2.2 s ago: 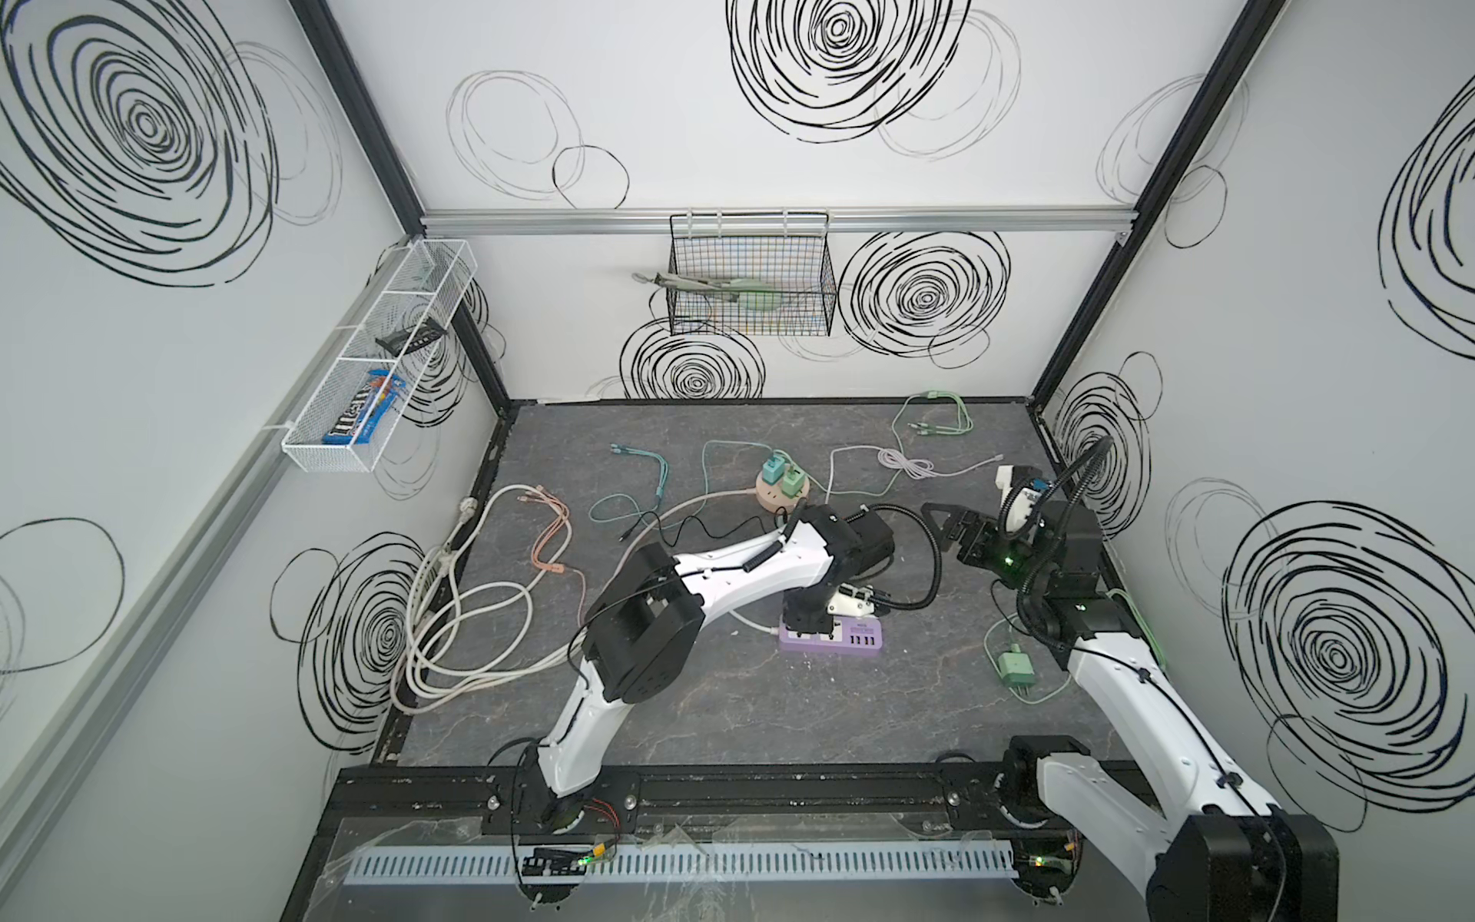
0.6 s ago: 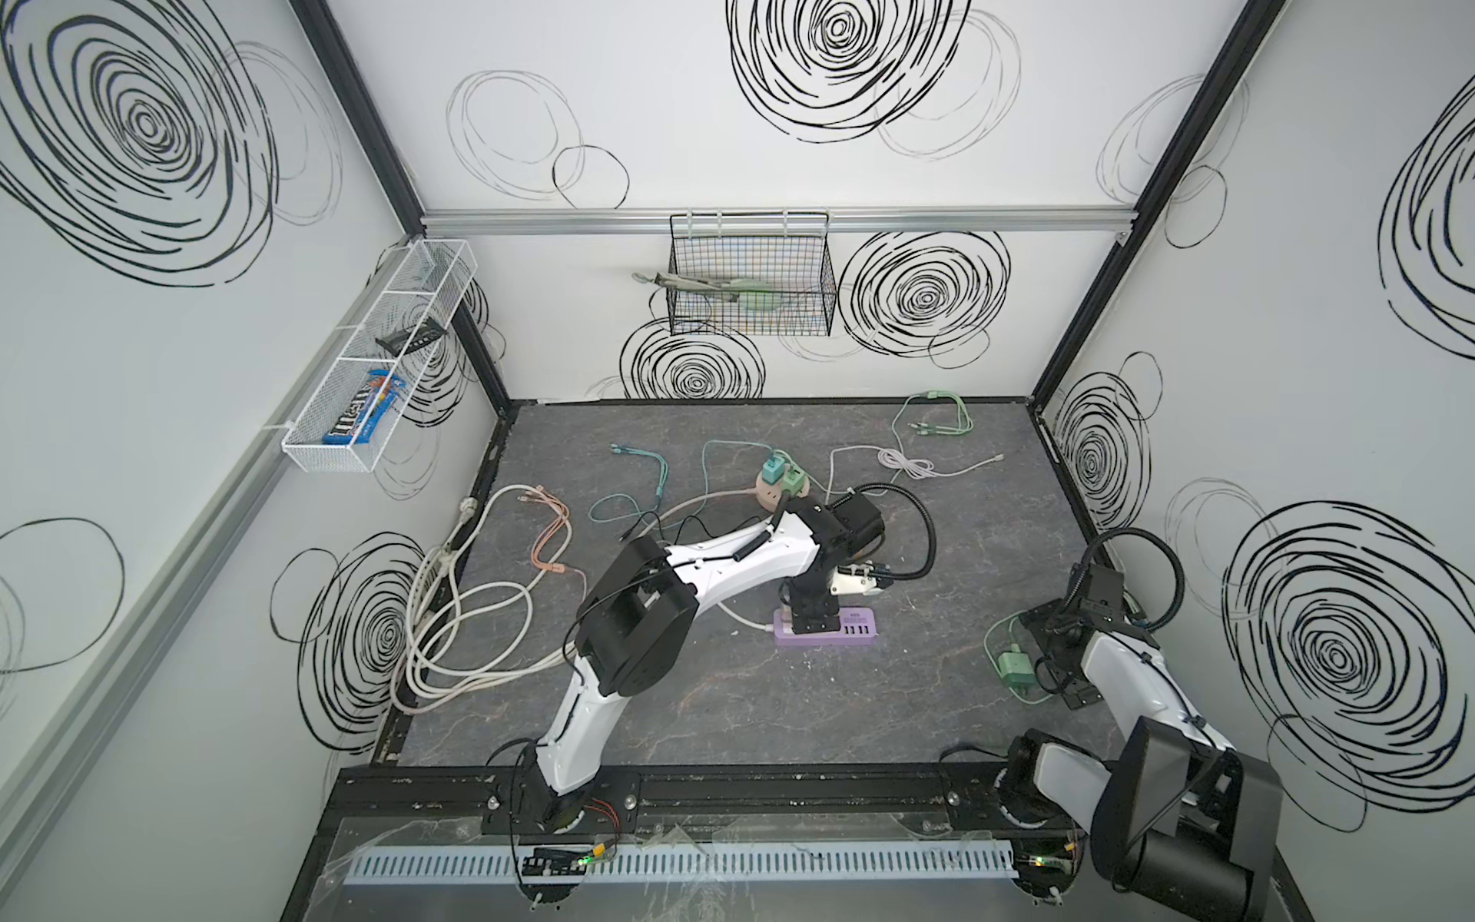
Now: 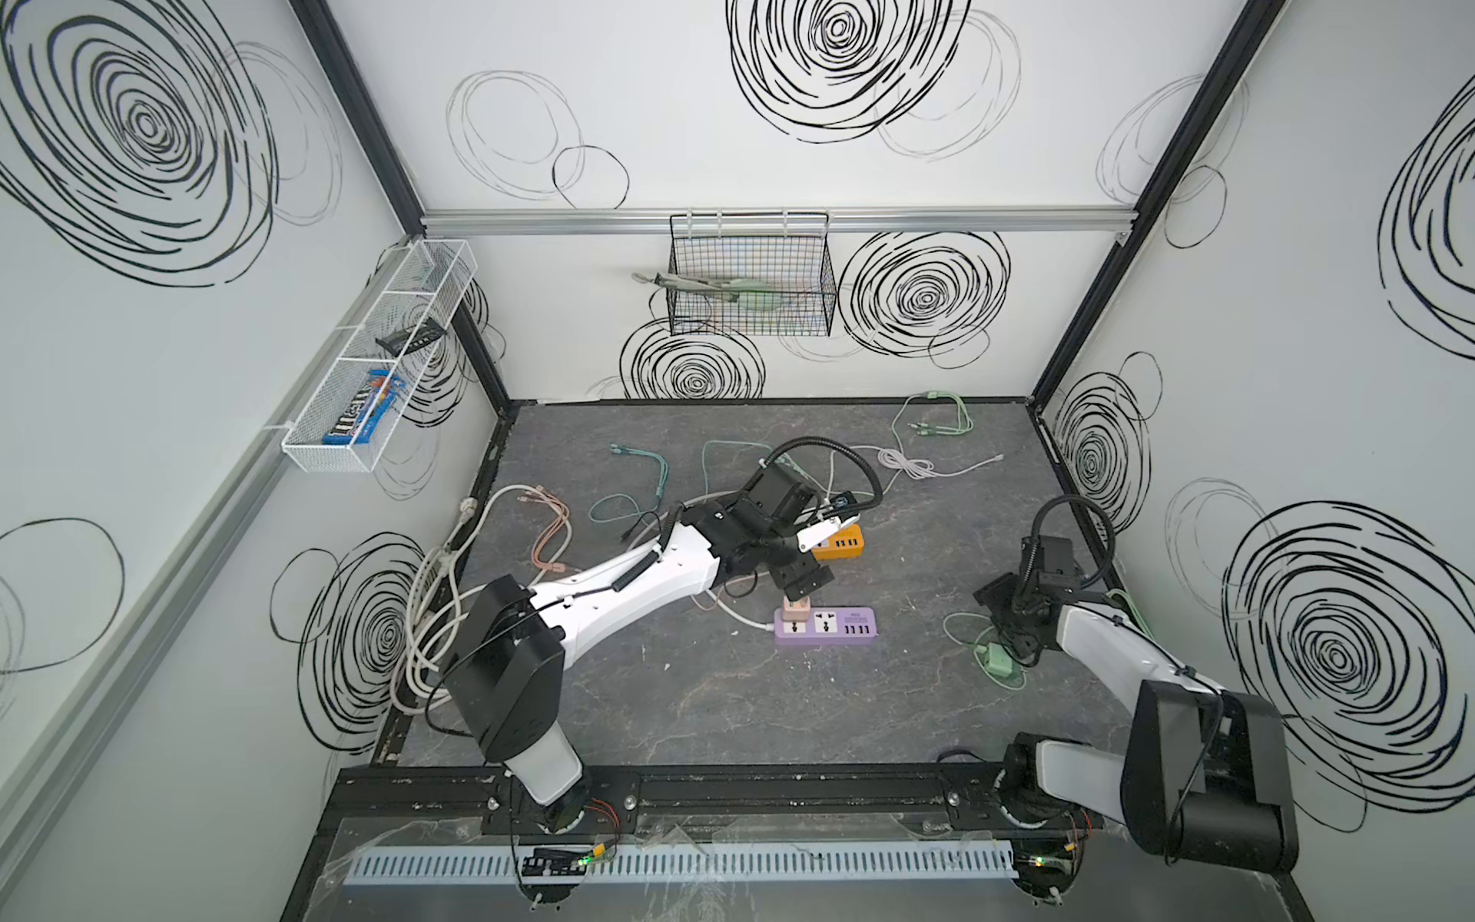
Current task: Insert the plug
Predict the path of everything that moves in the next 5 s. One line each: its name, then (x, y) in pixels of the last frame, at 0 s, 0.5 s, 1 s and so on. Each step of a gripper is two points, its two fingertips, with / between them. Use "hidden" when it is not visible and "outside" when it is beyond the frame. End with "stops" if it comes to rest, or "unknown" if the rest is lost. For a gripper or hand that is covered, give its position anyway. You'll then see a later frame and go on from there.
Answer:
green plug: (993, 659) (962, 650) (968, 664) (963, 666) (949, 671) (938, 675) hidden (904, 555) (881, 528) (860, 522) (839, 527)
left gripper: (793, 597)/(825, 579) (787, 578)/(814, 554) (779, 562)/(802, 535) (779, 561)/(801, 533) (779, 556)/(798, 528) (779, 558)/(800, 532) (785, 559)/(809, 532) (815, 561)/(847, 529) (833, 553)/(862, 523) (832, 550)/(857, 518) (821, 544)/(846, 514)
right gripper: (996, 632)/(977, 595) (944, 608)/(924, 579) (952, 604)/(933, 583) (941, 633)/(920, 616) (938, 656)/(915, 640) (937, 675)/(914, 660) (936, 665)/(914, 650) (904, 582)/(892, 560) (871, 552)/(883, 524) (850, 542)/(869, 514) (836, 548)/(851, 524)

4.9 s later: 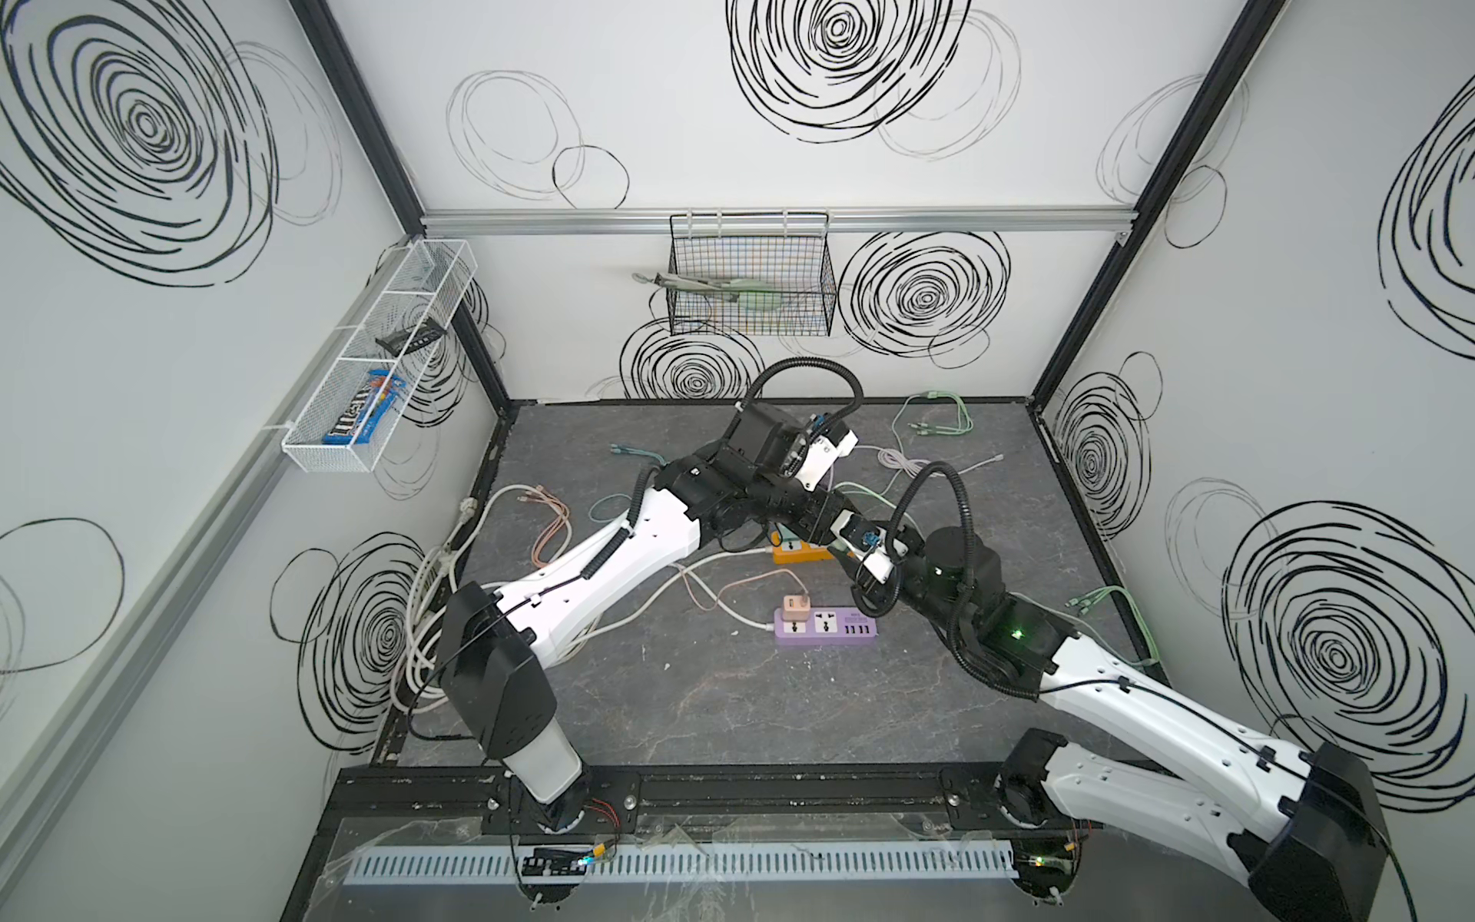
green plug: (841, 526) (830, 531) (820, 536) (809, 542) (808, 544) (807, 546) hidden hidden hidden hidden hidden
left gripper: (823, 544)/(848, 514) (814, 544)/(839, 516) (804, 544)/(830, 519) (795, 544)/(821, 521) (795, 544)/(821, 521) (795, 544)/(821, 521) (790, 556)/(818, 532) (784, 558)/(811, 537) (782, 558)/(809, 537) (770, 545)/(800, 520) (767, 542)/(797, 516)
right gripper: (832, 544)/(850, 521) (851, 564)/(853, 535) (870, 584)/(855, 549) (890, 604)/(857, 562) (848, 588)/(840, 554) (807, 572)/(823, 546) (811, 567)/(825, 544) (802, 560)/(818, 539) (802, 556)/(818, 534) (916, 552)/(916, 520) (978, 601)/(962, 553)

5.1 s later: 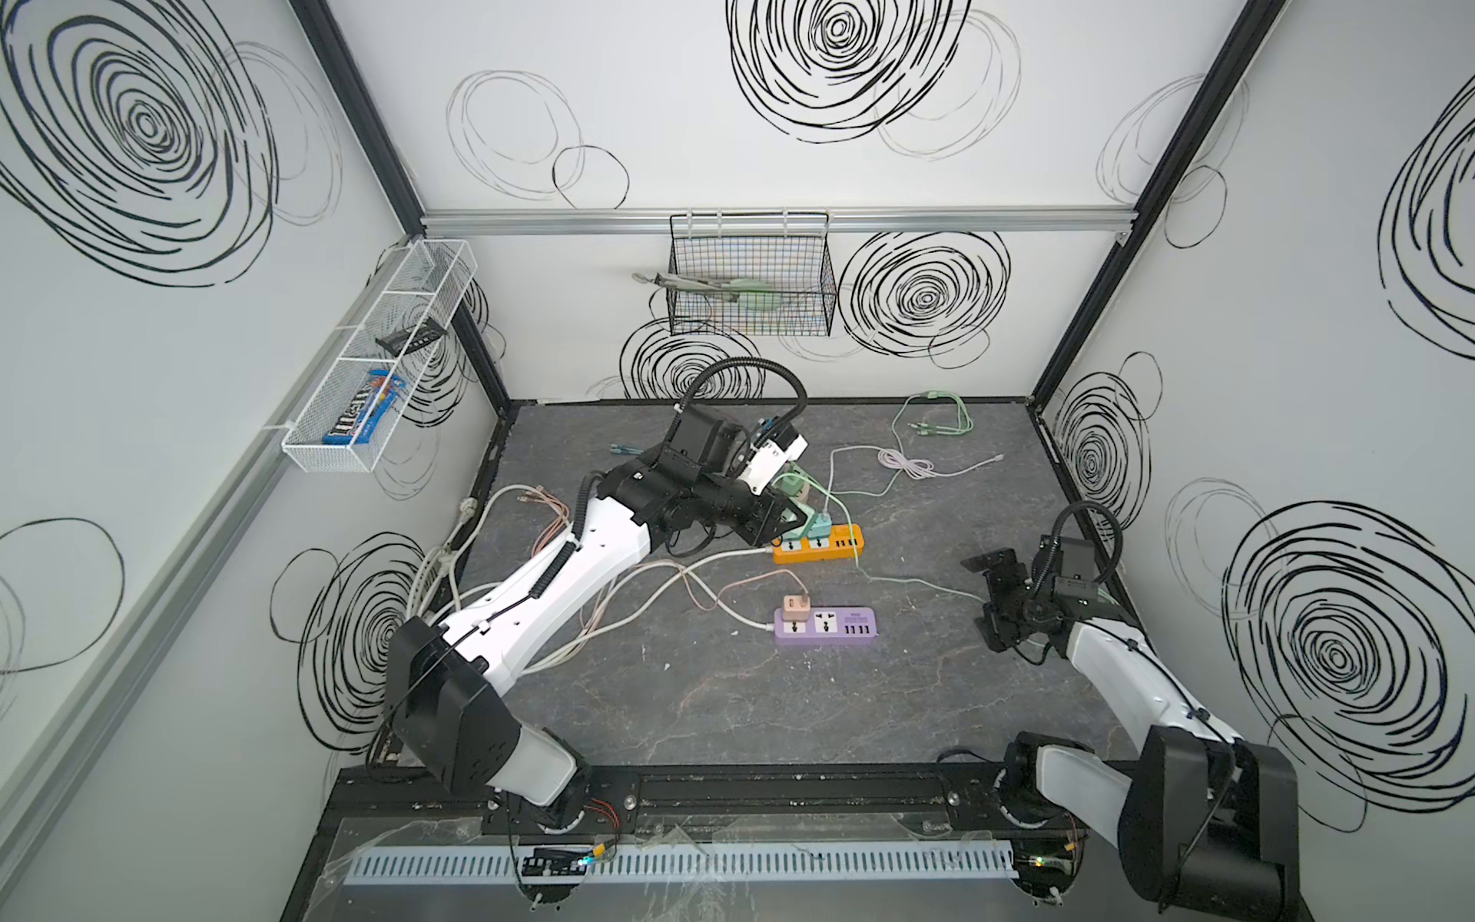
left gripper: (767, 542)/(797, 516) (749, 551)/(779, 526) (783, 574)/(814, 554) (816, 597)/(848, 583) (824, 610)/(857, 602) (815, 616)/(850, 613) stops
right gripper: (986, 613)/(968, 562) (989, 602)/(977, 569) (1000, 569)/(988, 541) (1012, 536)/(998, 512) (1012, 523)/(999, 499) (1004, 523)/(992, 496) (990, 526)/(978, 498) (978, 528)/(964, 500) stops

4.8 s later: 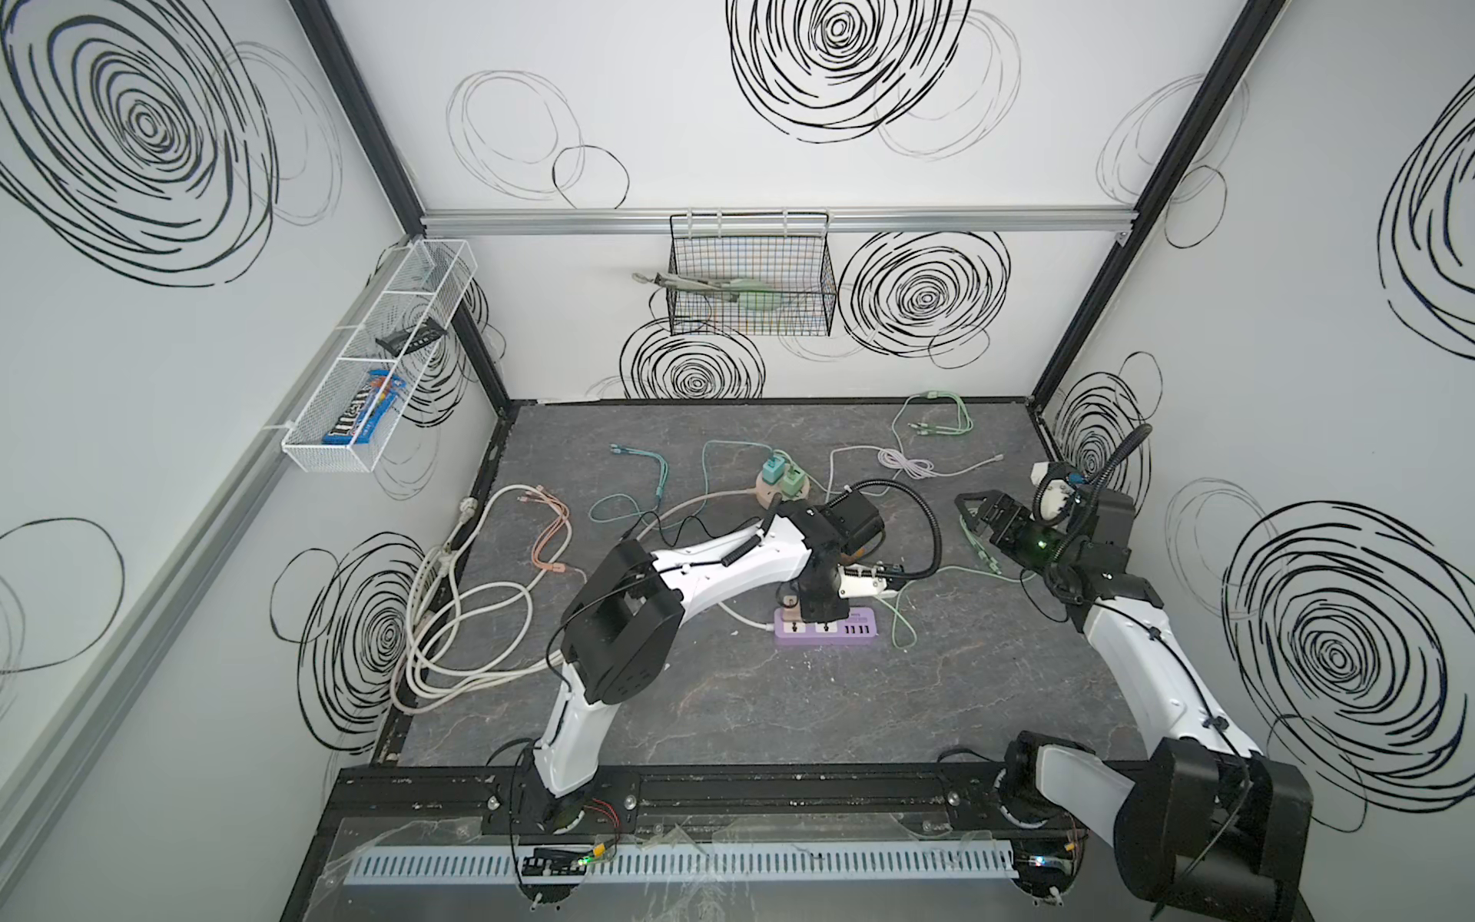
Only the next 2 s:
left gripper: (807, 620)/(844, 618) (807, 622)/(844, 620) (774, 611)/(809, 595) (627, 563)/(676, 554) (539, 535)/(597, 530)
right gripper: (970, 528)/(956, 500) (970, 528)/(956, 500) (993, 514)/(991, 484) (967, 539)/(981, 507) (952, 553)/(975, 521)

